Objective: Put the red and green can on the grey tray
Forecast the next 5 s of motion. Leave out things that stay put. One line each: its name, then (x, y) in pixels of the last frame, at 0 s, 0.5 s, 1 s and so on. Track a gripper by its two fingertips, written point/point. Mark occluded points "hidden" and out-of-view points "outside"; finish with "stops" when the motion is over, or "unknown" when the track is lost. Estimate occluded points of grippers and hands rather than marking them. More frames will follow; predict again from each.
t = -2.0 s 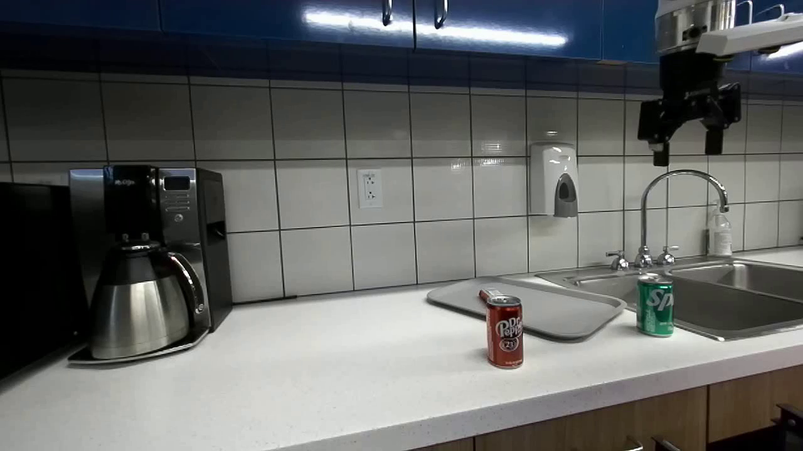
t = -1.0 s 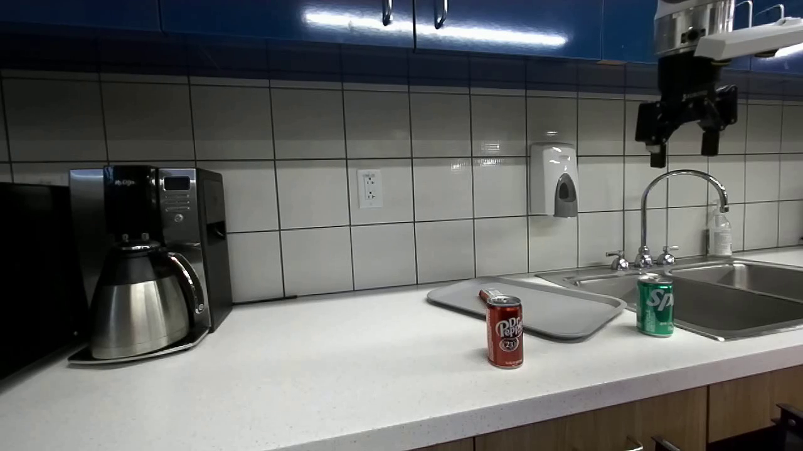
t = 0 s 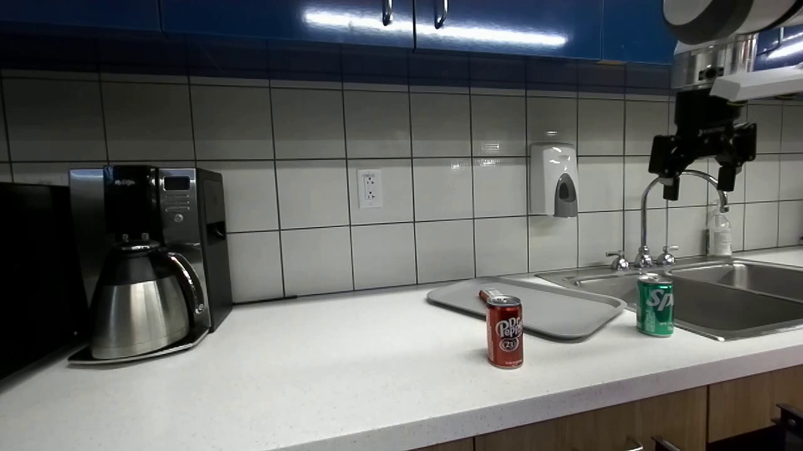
green Sprite can: (655, 306) (655, 306) (655, 306) (655, 306) (655, 306) (655, 306) (655, 306) (655, 306) (656, 306) (654, 299) (646, 283)
gripper: (721, 190)/(674, 199) (711, 207)/(665, 217) (704, 235)/(658, 244) (702, 259)/(656, 267) (699, 273)/(654, 281) (695, 282)/(651, 291) (690, 289)/(646, 297) (683, 294)/(639, 300) (678, 298)/(641, 304) (672, 300)/(643, 305) (658, 277)/(630, 281)

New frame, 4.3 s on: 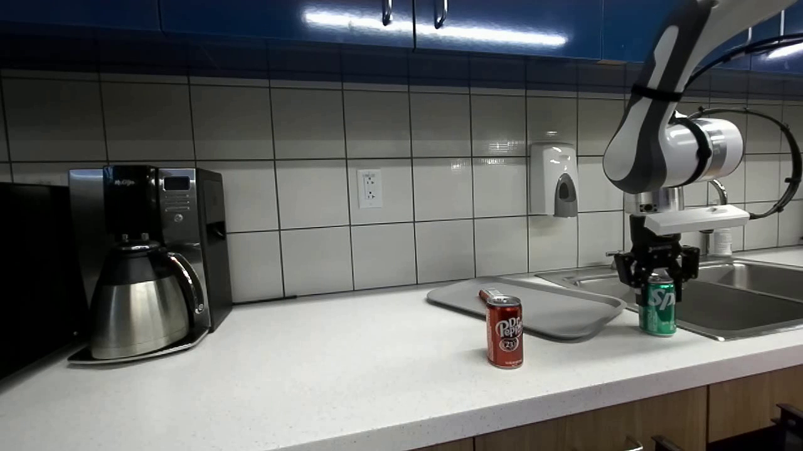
green Sprite can: (657, 306) (649, 290) (641, 275) (633, 261) (621, 264) (612, 271) (604, 277) (597, 283) stops
gripper: (674, 301)/(644, 305) (666, 293)/(637, 297) (654, 261)/(626, 265) (649, 257)/(621, 261) (635, 260)/(609, 264) (626, 266)/(601, 271) (614, 273)/(590, 277) (611, 279)/(586, 283) (613, 267)/(578, 273) (605, 235)/(571, 241) (594, 220)/(559, 225)

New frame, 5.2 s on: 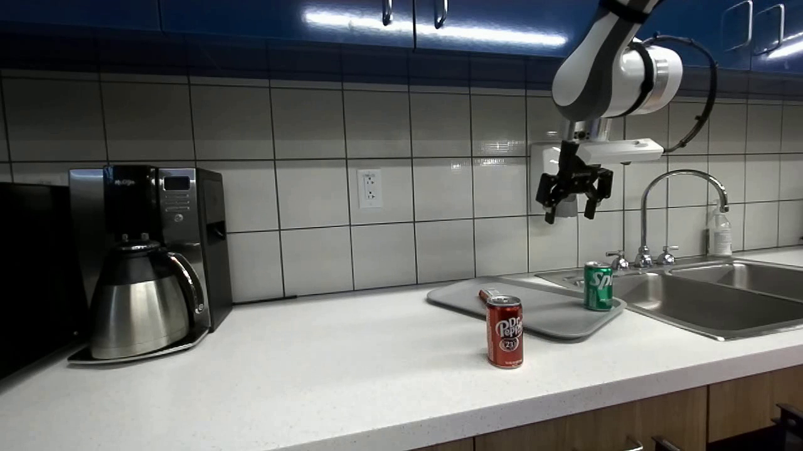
gripper: (586, 217)/(551, 223) (560, 211)/(525, 217) (530, 217)/(494, 222) (501, 223)/(464, 229) (489, 237)/(450, 245) (501, 252)/(460, 261) (516, 263)/(475, 274) (529, 278)/(488, 290) (533, 289)/(492, 302) (535, 301)/(496, 315) (530, 306)/(491, 320)

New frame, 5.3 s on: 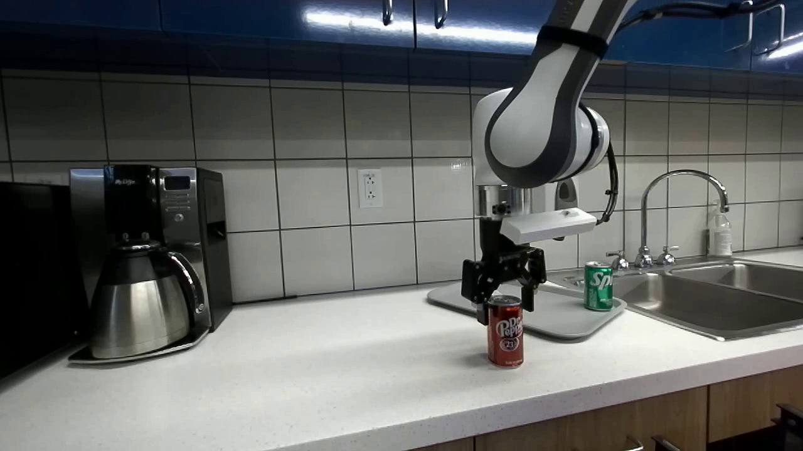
red Dr Pepper can: (504, 332) (504, 332) (502, 325) (499, 315) (500, 302) (513, 292) (536, 285) (547, 287) (548, 293) (549, 299) (550, 302)
gripper: (524, 308)/(486, 322) (522, 313)/(485, 326) (514, 320)/(488, 329) (510, 311)/(484, 319) (510, 290)/(483, 297) (521, 282)/(494, 289) (548, 277)/(522, 283) (561, 277)/(535, 283) (562, 289)/(536, 294) (560, 293)/(535, 298) (562, 288)/(527, 294)

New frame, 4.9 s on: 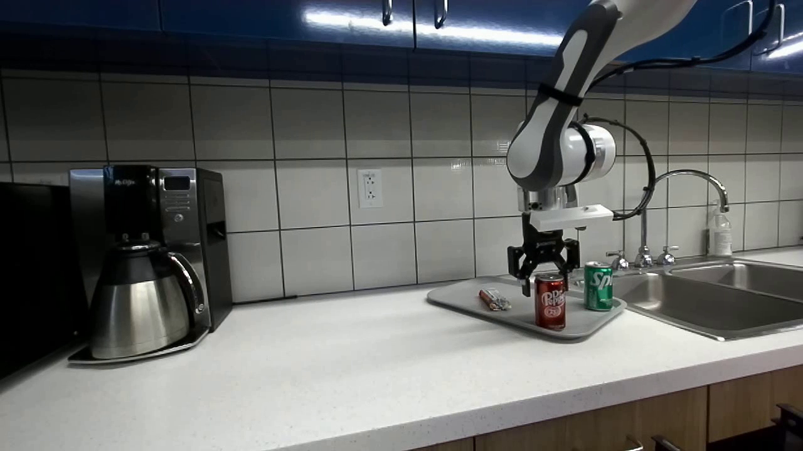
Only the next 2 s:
gripper: (561, 289)/(529, 295) (562, 282)/(526, 288) (560, 265)/(525, 271) (575, 253)/(538, 259) (599, 243)/(559, 250)

